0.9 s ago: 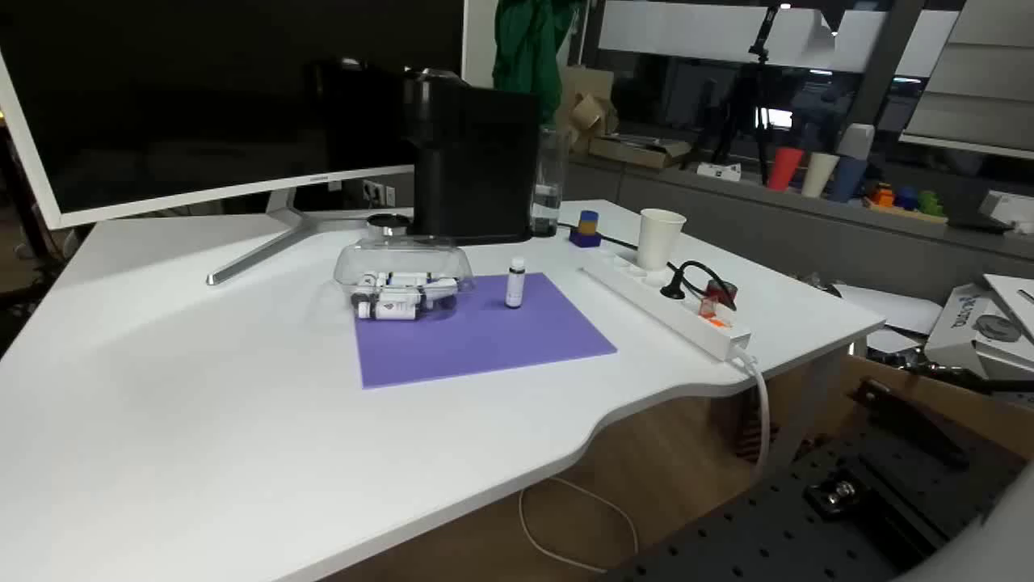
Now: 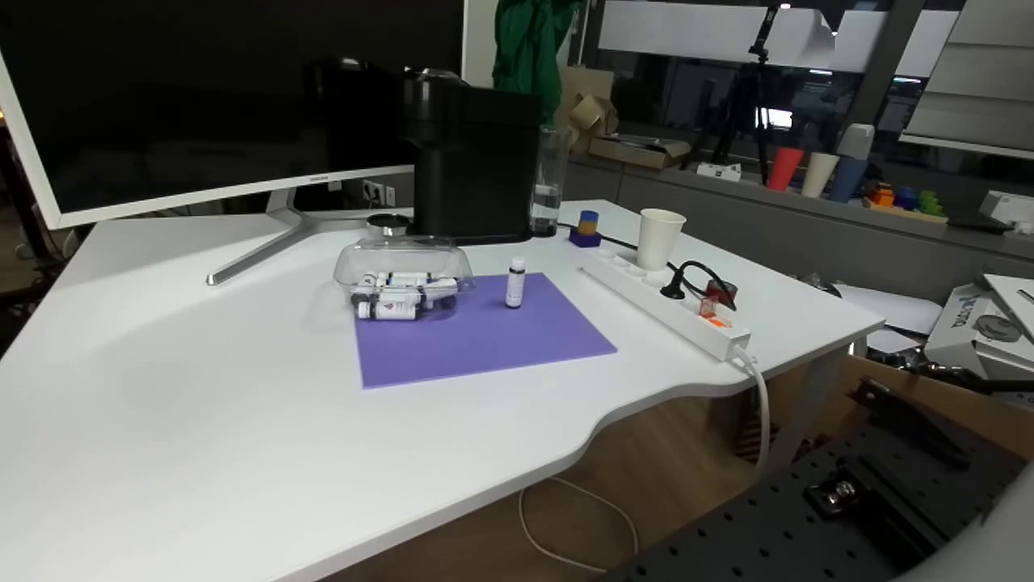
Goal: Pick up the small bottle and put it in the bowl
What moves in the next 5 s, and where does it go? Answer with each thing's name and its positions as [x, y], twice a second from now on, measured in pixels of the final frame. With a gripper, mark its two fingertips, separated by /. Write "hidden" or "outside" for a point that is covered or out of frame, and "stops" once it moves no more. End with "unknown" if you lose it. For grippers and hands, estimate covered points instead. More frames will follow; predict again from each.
small white-labelled bottle: [515, 283] [515, 283] [515, 283] [515, 283] [515, 283] [515, 283] [514, 278] [507, 262] [468, 228] [435, 234] [431, 263]
gripper: outside [684, 30]/[601, 24] [607, 180]/[544, 178] [593, 213]/[533, 211] [587, 249]/[528, 250] [560, 267]/[504, 271] [543, 281]/[508, 284] [524, 278]/[509, 280] [476, 224]/[460, 226] [428, 229]/[411, 232] [445, 264]/[429, 267]

